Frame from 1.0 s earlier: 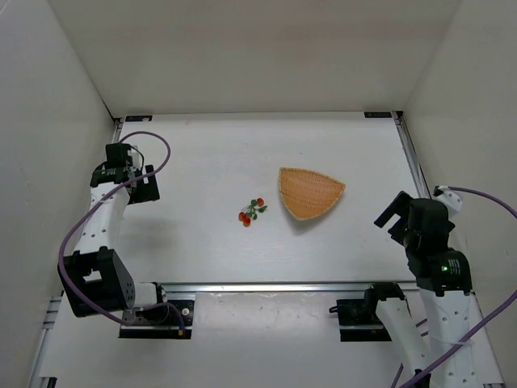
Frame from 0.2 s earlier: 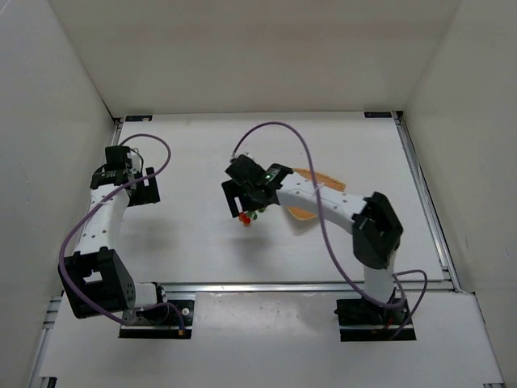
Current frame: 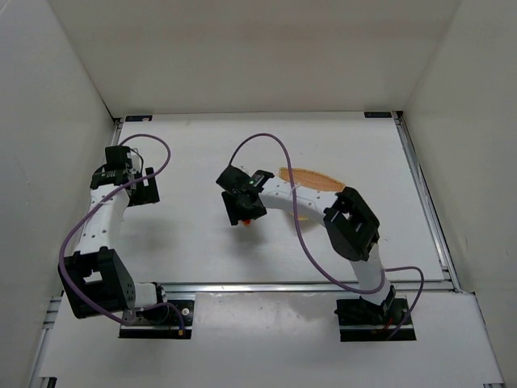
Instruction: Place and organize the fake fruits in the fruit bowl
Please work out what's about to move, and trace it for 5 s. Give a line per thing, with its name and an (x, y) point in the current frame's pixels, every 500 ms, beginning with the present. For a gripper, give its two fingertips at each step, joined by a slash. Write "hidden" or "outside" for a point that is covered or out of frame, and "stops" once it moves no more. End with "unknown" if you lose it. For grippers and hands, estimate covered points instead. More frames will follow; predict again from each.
red berry sprig with green leaves: (251, 213) (251, 213) (252, 213) (253, 212) (256, 188) (310, 181) (311, 192) stops
robot's left gripper: (125, 206)/(153, 201) (126, 208)/(153, 203) (126, 208)/(153, 203) (126, 208)/(153, 203) (127, 208)/(154, 204) (170, 193)/(195, 202) (238, 190)/(255, 207) (259, 199)/(272, 212) (265, 205)/(271, 211) (259, 202)/(263, 207) (286, 177)/(291, 182)
robot's right gripper: (236, 222)/(253, 217) (235, 220)/(248, 217) (241, 222)/(251, 220) (246, 220)/(252, 220) (243, 200)/(250, 199) (303, 182)/(309, 183) (307, 190)/(328, 197) (344, 194)/(365, 206) (347, 195)/(367, 208) (348, 196)/(368, 209) (351, 197)/(371, 210)

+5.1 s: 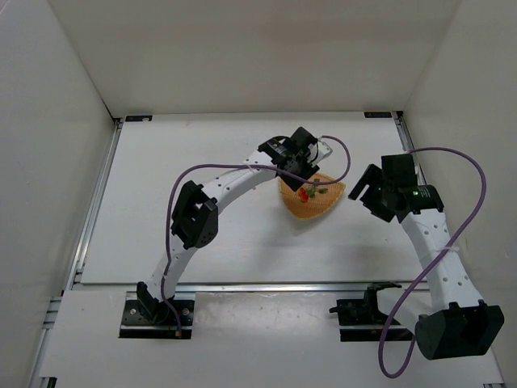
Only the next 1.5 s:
robot's left gripper: (288, 177)/(298, 187) (265, 156)/(284, 174) (138, 187)/(164, 189) (121, 213)/(149, 208)
robot's right gripper: (351, 196)/(371, 210) (353, 200)/(375, 215) (354, 218)/(378, 235) (356, 222)/(380, 239)

